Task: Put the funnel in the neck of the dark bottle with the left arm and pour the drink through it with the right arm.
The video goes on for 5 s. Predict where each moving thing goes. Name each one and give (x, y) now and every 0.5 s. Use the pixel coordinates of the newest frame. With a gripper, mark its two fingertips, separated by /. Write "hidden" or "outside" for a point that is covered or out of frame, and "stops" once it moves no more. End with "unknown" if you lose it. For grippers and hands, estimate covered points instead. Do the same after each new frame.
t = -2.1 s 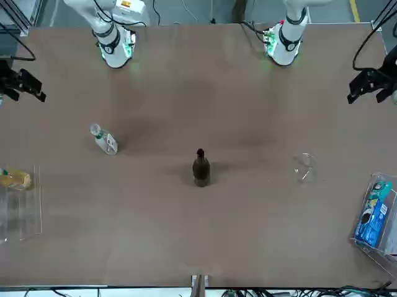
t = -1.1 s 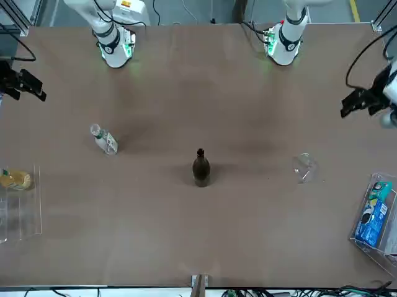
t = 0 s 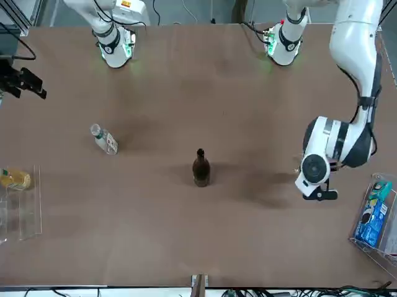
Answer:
clear glass funnel: (305, 168) hidden hidden hidden hidden (285, 175) (244, 153) (216, 142) (204, 139) stops
left gripper: (45, 98)/(19, 97) (46, 97)/(20, 96) (49, 98)/(23, 97) (50, 98)/(25, 102) (46, 93)/(25, 107) (46, 101)/(35, 127) (63, 118)/(58, 144) (81, 125)/(78, 149) (91, 127)/(88, 150) (96, 128)/(94, 152) (101, 130)/(100, 155)
right gripper: (304, 171)/(326, 173) (305, 168)/(323, 169) (307, 166)/(320, 167) (309, 166)/(316, 166) (304, 166)/(311, 167) (294, 170)/(299, 173) (256, 147)/(261, 151) (228, 140)/(233, 144) (216, 135)/(221, 139) (215, 135)/(220, 139) (213, 135)/(218, 140)

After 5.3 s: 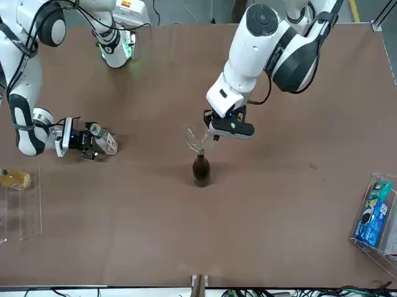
clear glass funnel: (200, 137) (202, 138) (202, 141) (202, 144) stops
clear plastic drink bottle: (105, 140) (105, 140) (105, 140) (105, 140) (104, 140) (102, 141) (94, 143) (82, 144) (79, 140) (90, 132) (108, 123)
left gripper: (104, 131)/(103, 156) (107, 132)/(107, 157) (109, 134)/(109, 155) (110, 135)/(110, 152) (109, 136)/(110, 151) (107, 136)/(107, 151) (99, 136)/(99, 154) (87, 134)/(86, 154) (84, 129)/(81, 151) (97, 124)/(88, 144) (117, 115)/(104, 131)
right gripper: (212, 135)/(216, 140) (213, 136)/(218, 141) (210, 135)/(219, 141) (205, 133)/(219, 140) (219, 142)/(239, 148) (242, 157)/(265, 161) (245, 158)/(269, 170) (243, 145)/(261, 168) (233, 137)/(239, 165) (228, 138)/(229, 168) (221, 138)/(219, 169)

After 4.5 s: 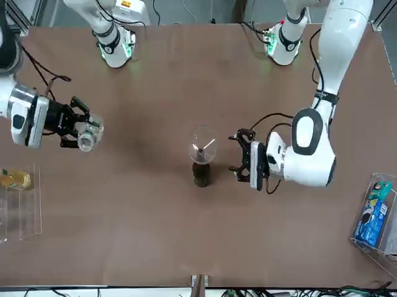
clear plastic drink bottle: (90, 132) (108, 123) (126, 112) (142, 100) (152, 90) (162, 80) (168, 77) (176, 81) (182, 91) (188, 96) (194, 97)
left gripper: (97, 124)/(88, 144) (117, 115)/(104, 131) (135, 103)/(120, 116) (151, 92)/(134, 102) (161, 83)/(143, 92) (171, 75)/(153, 82) (177, 71)/(160, 77) (184, 75)/(167, 80) (190, 84)/(173, 88) (196, 89)/(180, 91) (202, 89)/(185, 90)
right gripper: (228, 138)/(229, 168) (221, 138)/(219, 169) (216, 136)/(212, 167) (210, 131)/(206, 165) (208, 130)/(205, 165) (205, 130)/(203, 164) (203, 131)/(202, 161) (201, 133)/(201, 160) (200, 135)/(200, 159) stops

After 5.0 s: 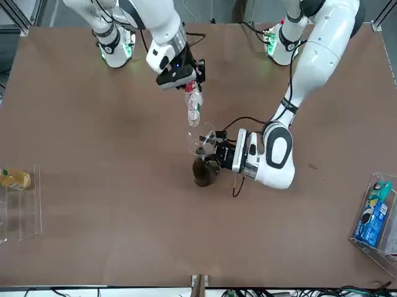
clear plastic drink bottle: (194, 97) (197, 96) (200, 96) (203, 92) (206, 87) (207, 87) (206, 89) (203, 97) (193, 98) (161, 125) (123, 144)
left gripper: (202, 89)/(185, 90) (205, 90)/(189, 90) (208, 91)/(192, 90) (212, 88)/(195, 88) (215, 83)/(198, 83) (216, 83)/(199, 82) (216, 85)/(198, 84) (212, 90)/(195, 90) (200, 88)/(184, 91) (168, 113)/(152, 119) (129, 131)/(114, 141)
right gripper: (199, 138)/(200, 158) (199, 138)/(200, 158) (199, 138)/(200, 158) (199, 138)/(200, 158) (199, 138)/(200, 158) (199, 138)/(200, 158) (199, 138)/(200, 158) (200, 138)/(200, 158) (205, 133)/(202, 165) (216, 143)/(216, 176) (260, 155)/(256, 184)

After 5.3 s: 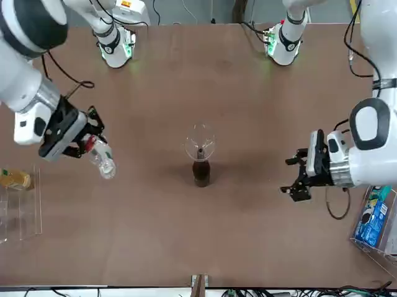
clear plastic drink bottle: (99, 155) (73, 158) (79, 154) (85, 150) (92, 145) (99, 141) (105, 138) stops
left gripper: (106, 142)/(91, 154) (78, 147)/(67, 166) (83, 143)/(77, 163) (89, 139)/(87, 159) (96, 136)/(94, 155) (102, 133)/(102, 151) (108, 131)/(108, 148) (111, 132)/(111, 148) (112, 133)/(112, 149) (112, 132)/(112, 150) (112, 129)/(111, 152)
right gripper: (285, 161)/(280, 189) (295, 133)/(302, 168) (311, 123)/(331, 146) (326, 114)/(356, 126) (333, 110)/(362, 118) (340, 106)/(369, 110) (346, 105)/(375, 104) (346, 111)/(375, 110) (346, 114)/(375, 113) stops

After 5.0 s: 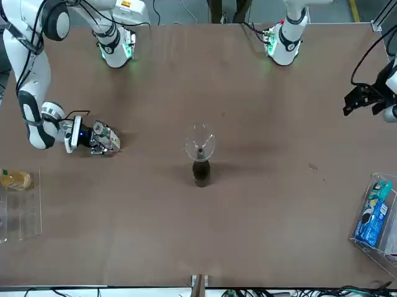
left gripper: (112, 129)/(111, 152) (110, 128)/(108, 154) (106, 127)/(104, 154) (100, 127)/(97, 152) (91, 127)/(88, 152) (69, 125)/(65, 150) (51, 122)/(43, 146) (45, 116)/(30, 132) (41, 110)/(21, 118) (36, 104)/(13, 109) (31, 99)/(6, 99)

